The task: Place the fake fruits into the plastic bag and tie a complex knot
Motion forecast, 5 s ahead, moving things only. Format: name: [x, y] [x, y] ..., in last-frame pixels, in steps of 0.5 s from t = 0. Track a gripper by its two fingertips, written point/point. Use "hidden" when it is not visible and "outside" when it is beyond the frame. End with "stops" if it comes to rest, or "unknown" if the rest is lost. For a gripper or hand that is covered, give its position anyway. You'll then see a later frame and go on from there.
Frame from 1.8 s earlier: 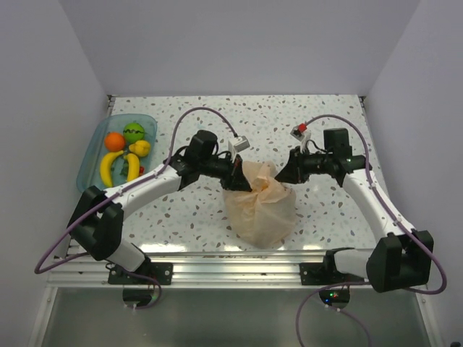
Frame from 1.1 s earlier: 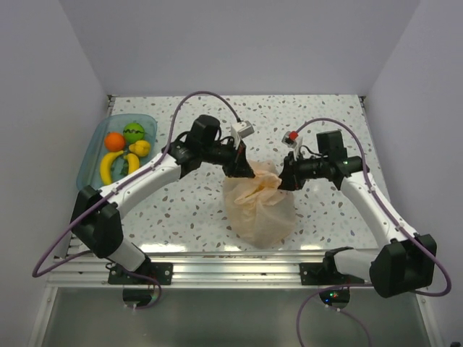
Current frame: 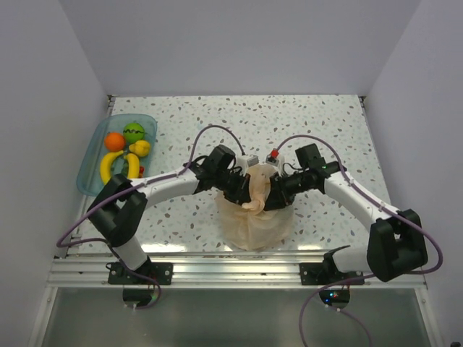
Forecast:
translucent orange plastic bag: [255, 209] [260, 206] [255, 205] [258, 209] [258, 211] [258, 211] [255, 212] [252, 213] [245, 214] stops
robot's left gripper: [252, 206]/[252, 206] [269, 195]/[269, 195] [269, 181]/[269, 181] [269, 198]/[269, 198] [264, 196]/[264, 196] [258, 197]/[258, 197] [259, 203]/[259, 203] [274, 202]/[274, 202] [274, 199]/[274, 199] [267, 204]/[267, 204] [266, 203]/[266, 203]
robot's right gripper: [263, 209]/[264, 207] [254, 211]/[259, 207] [250, 194]/[252, 190] [276, 188]/[277, 187] [277, 190]/[281, 184] [285, 194]/[286, 194] [262, 207]/[266, 204] [250, 200]/[255, 196] [246, 190]/[249, 186] [249, 193]/[254, 186] [271, 198]/[273, 194]

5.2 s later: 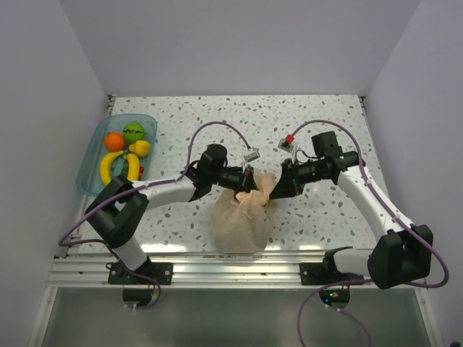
robot's left gripper: [266, 203]/[266, 203] [267, 204]/[267, 204] [268, 204]/[268, 204] [268, 203]/[268, 203] [268, 203]/[268, 203] [268, 208]/[268, 208] [272, 204]/[272, 204] stops
robot's right gripper: [269, 196]/[270, 195] [263, 186]/[263, 186] [273, 194]/[276, 190] [279, 201]/[279, 201] [265, 201]/[266, 199] [259, 198]/[261, 196] [260, 202]/[263, 196] [278, 205]/[279, 200] [267, 200]/[269, 195] [262, 200]/[263, 196] [263, 203]/[265, 199]

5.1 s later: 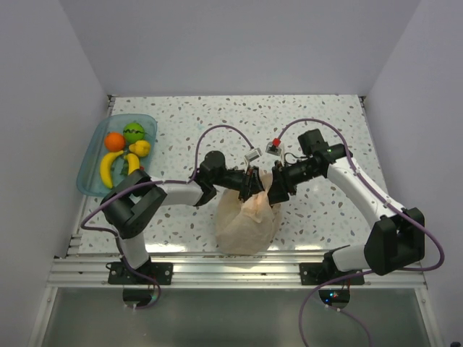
robot's left gripper: [274, 202]/[273, 205] [271, 200]/[271, 204] [270, 200]/[270, 202] [270, 196]/[270, 196] [265, 191]/[265, 193] [237, 169]/[237, 177] [240, 188]/[239, 205] [252, 197]/[252, 197] [234, 195]/[234, 195] [226, 191]/[226, 191] [225, 184]/[225, 184]
robot's right gripper: [264, 203]/[265, 198] [263, 202]/[264, 197] [263, 204]/[264, 198] [264, 204]/[265, 201] [266, 205]/[266, 203] [260, 194]/[260, 192] [254, 189]/[254, 188] [255, 193]/[255, 191] [259, 197]/[258, 196] [272, 198]/[272, 197] [274, 199]/[274, 198]

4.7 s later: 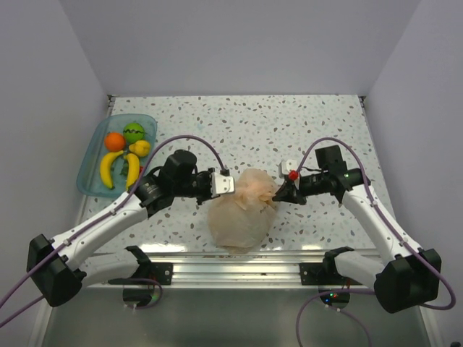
translucent orange plastic bag: [242, 211] [242, 210] [242, 210] [242, 210] [242, 210] [242, 210] [236, 204] [235, 207] stops
robot's left gripper: [226, 190]/[226, 190] [222, 182]/[222, 182] [220, 176]/[221, 183] [215, 169]/[217, 187] [224, 171]/[224, 188] [232, 181]/[232, 181] [210, 170]/[210, 170] [212, 185]/[212, 185] [221, 186]/[221, 186] [225, 186]/[225, 186] [218, 176]/[221, 186]
robot's right gripper: [273, 198]/[273, 197] [275, 199]/[275, 198] [278, 198]/[278, 197] [278, 200]/[278, 199] [278, 200]/[278, 200] [278, 200]/[278, 200] [297, 185]/[297, 184] [286, 201]/[289, 192] [267, 208]/[269, 198] [256, 207]/[258, 197] [257, 203]/[257, 203]

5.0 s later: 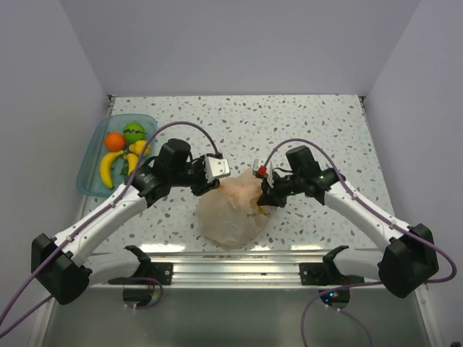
translucent orange plastic bag: [236, 208] [236, 209] [236, 210] [237, 206] [242, 200] [245, 196] [246, 195] [247, 196] [246, 197] [246, 196] [244, 188]
robot's left gripper: [217, 174]/[219, 186] [211, 172]/[209, 190] [227, 180]/[224, 191] [219, 183]/[219, 183] [210, 176]/[210, 176] [205, 171]/[205, 171] [206, 180]/[206, 180] [208, 171]/[212, 186] [208, 165]/[211, 191] [214, 175]/[215, 188] [210, 176]/[210, 176]
robot's right gripper: [257, 203]/[257, 203] [257, 202]/[257, 202] [256, 204]/[256, 203] [264, 201]/[264, 201] [279, 193]/[279, 193] [289, 185]/[289, 184] [292, 192]/[292, 192] [291, 199]/[299, 181] [284, 208]/[289, 191] [285, 196]/[285, 196] [287, 186]/[287, 186]

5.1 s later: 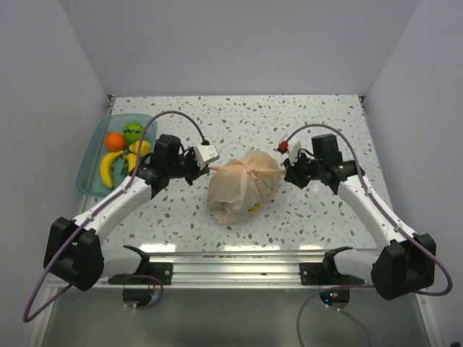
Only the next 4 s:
translucent orange plastic bag: [243, 186] [241, 182] [244, 180] [245, 166] [244, 157] [250, 161] [253, 166] stops
robot's left gripper: [207, 169]/[207, 169] [204, 166]/[204, 166] [206, 172]/[206, 172] [210, 139]/[210, 139] [231, 142]/[231, 142] [241, 131]/[241, 131] [228, 158]/[236, 166] [188, 122]/[205, 133] [161, 148]/[181, 158]
robot's right gripper: [287, 178]/[288, 178] [291, 171]/[291, 171] [295, 176]/[295, 176] [301, 144]/[301, 144] [267, 139]/[267, 139] [250, 129]/[250, 129] [245, 151]/[252, 148] [277, 137]/[295, 125] [299, 183]/[321, 174]

